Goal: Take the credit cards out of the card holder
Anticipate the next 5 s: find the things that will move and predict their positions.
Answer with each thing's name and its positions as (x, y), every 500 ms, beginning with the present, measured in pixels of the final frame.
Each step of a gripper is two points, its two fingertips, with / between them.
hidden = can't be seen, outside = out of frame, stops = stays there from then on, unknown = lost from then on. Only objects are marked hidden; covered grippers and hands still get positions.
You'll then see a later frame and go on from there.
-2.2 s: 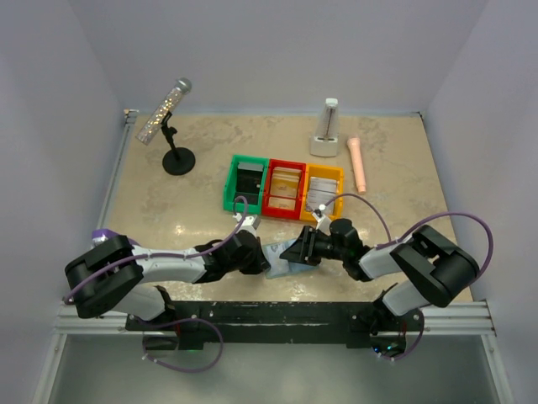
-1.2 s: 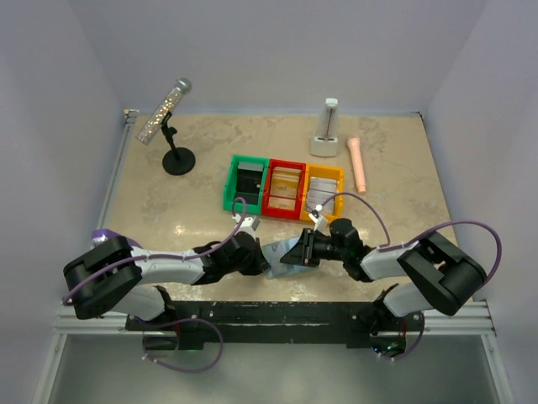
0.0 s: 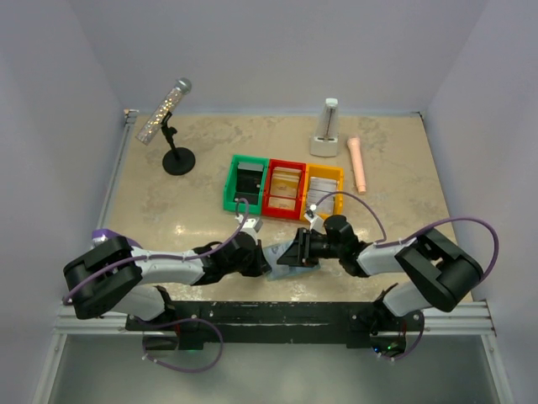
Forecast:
silver credit card: (277, 259) (275, 263) (274, 263) (274, 263) (276, 263) (280, 263) (290, 258) (296, 245) (294, 252) (290, 270) (289, 278)
robot's left gripper: (270, 268)/(270, 268) (267, 267)/(267, 267) (262, 268)/(262, 268) (261, 269)/(261, 269) (261, 269)/(261, 269) (260, 268)/(260, 268) (260, 268)/(260, 268) (252, 251)/(260, 251) (256, 246)/(265, 253) (272, 259)/(275, 271) (276, 268)/(277, 272)
robot's right gripper: (277, 262)/(282, 263) (279, 263)/(280, 264) (280, 265)/(281, 265) (280, 265)/(281, 265) (282, 265)/(282, 265) (286, 264)/(286, 264) (294, 262)/(294, 262) (304, 240)/(304, 240) (297, 260)/(297, 260) (293, 276)/(293, 276) (293, 278)/(293, 278)

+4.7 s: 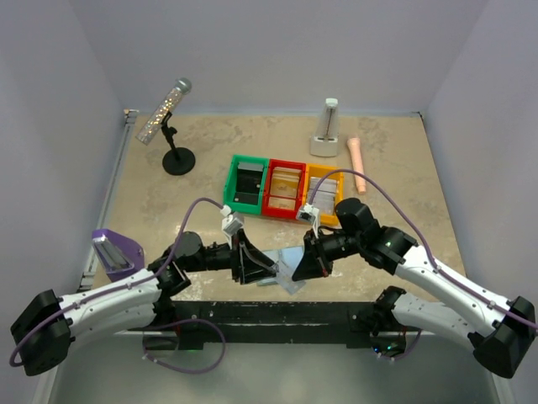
silver credit card: (288, 277) (289, 279) (288, 274) (286, 271) (287, 269) (287, 270) (287, 270) (286, 271) (298, 229) (319, 202) (321, 200)
robot's left gripper: (274, 263)/(276, 272) (278, 271)/(278, 272) (275, 270)/(275, 270) (275, 267)/(275, 267) (274, 265)/(274, 265) (274, 265)/(274, 265) (274, 265)/(274, 265) (273, 262)/(274, 269) (246, 242)/(250, 248) (246, 245)/(251, 250) (249, 252)/(254, 256)
robot's right gripper: (293, 277)/(293, 277) (293, 279)/(293, 279) (294, 267)/(301, 256) (286, 265)/(294, 249) (286, 261)/(287, 256) (285, 262)/(286, 259) (285, 260)/(285, 259) (286, 261)/(286, 261) (298, 221)/(298, 221) (322, 196)/(322, 196) (322, 191)/(322, 191)

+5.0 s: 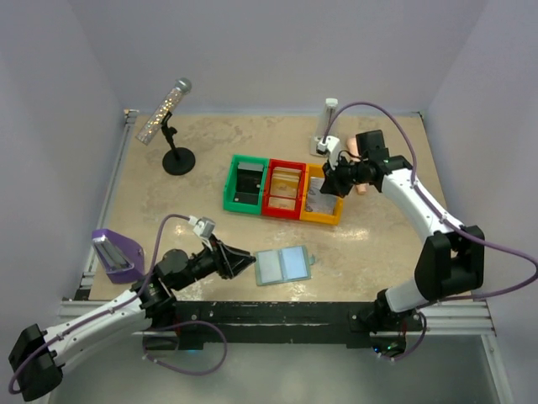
robot's left gripper: (249, 253)/(255, 257) (250, 254)/(255, 258) (251, 254)/(256, 258) (252, 254)/(257, 257) (252, 253)/(256, 257) (252, 253)/(257, 257) (252, 254)/(257, 257) (252, 253)/(257, 257) (250, 254)/(255, 257) (229, 260)/(247, 259) (231, 267)/(250, 268)
robot's right gripper: (321, 190)/(321, 190) (321, 193)/(321, 193) (322, 198)/(322, 198) (320, 196)/(320, 196) (317, 200)/(317, 200) (318, 202)/(318, 202) (319, 203)/(319, 202) (320, 202)/(321, 201) (314, 157)/(317, 154) (284, 193)/(303, 182) (277, 218)/(301, 207)

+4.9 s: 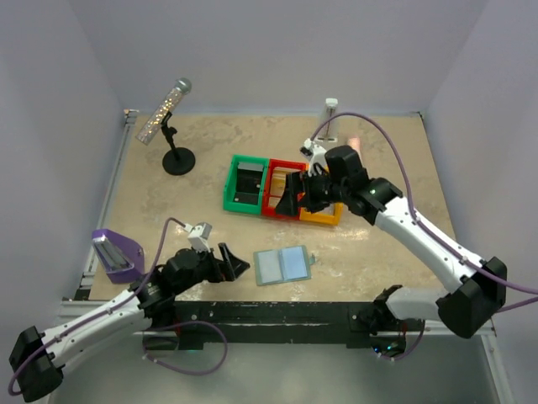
robot's left gripper: (229, 264)/(248, 264) (240, 269)/(256, 271) (242, 270)/(257, 272) (246, 271)/(260, 272) (255, 267)/(269, 268) (260, 268)/(275, 269) (271, 269)/(285, 271) (287, 266)/(300, 270) (306, 272)/(315, 281) (264, 256)/(279, 265) (257, 267)/(277, 272)
robot's right gripper: (276, 210)/(297, 204) (298, 235)/(322, 228) (309, 256)/(320, 253) (313, 259)/(313, 259) (314, 262)/(314, 262) (313, 262)/(313, 262) (312, 264)/(312, 264) (312, 265)/(312, 265) stops

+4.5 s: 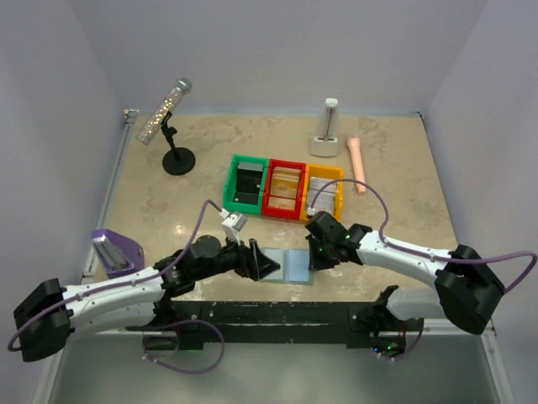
robot's left gripper: (263, 257)/(279, 265) (257, 267)/(277, 272) (262, 269)/(281, 274) (269, 269)/(286, 274) (277, 267)/(293, 272) (266, 258)/(282, 264) (276, 257)/(286, 262) (270, 262)/(273, 263) (267, 265)/(268, 266) (266, 268)/(266, 268) (264, 263)/(264, 263)
robot's right gripper: (312, 268)/(312, 268) (312, 268)/(312, 268) (312, 268)/(312, 268) (312, 268)/(312, 268) (312, 268)/(312, 268) (313, 269)/(313, 269) (315, 267)/(329, 265) (291, 268)/(300, 266) (282, 265)/(290, 264) stops

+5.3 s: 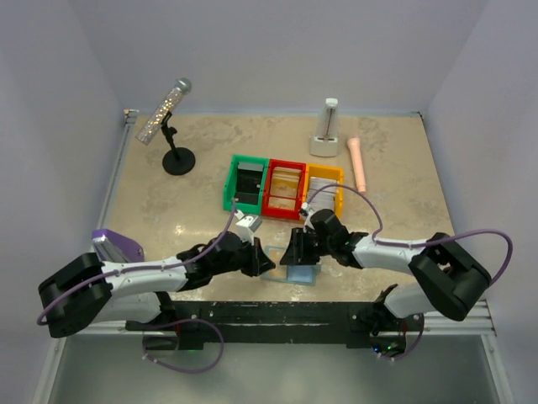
gold credit card: (277, 263) (277, 263) (277, 263) (276, 263) (276, 263) (276, 264) (278, 265) (280, 265) (283, 265) (286, 265) (287, 266)
robot's right gripper: (281, 262)/(288, 262) (279, 262)/(287, 263) (279, 263)/(286, 264) (279, 262)/(284, 263) (282, 263)/(283, 264) (284, 265)/(285, 265) (285, 266)/(286, 266) (288, 266)/(289, 266) (291, 265)/(291, 265) (294, 265)/(294, 265) (296, 266)/(296, 266)

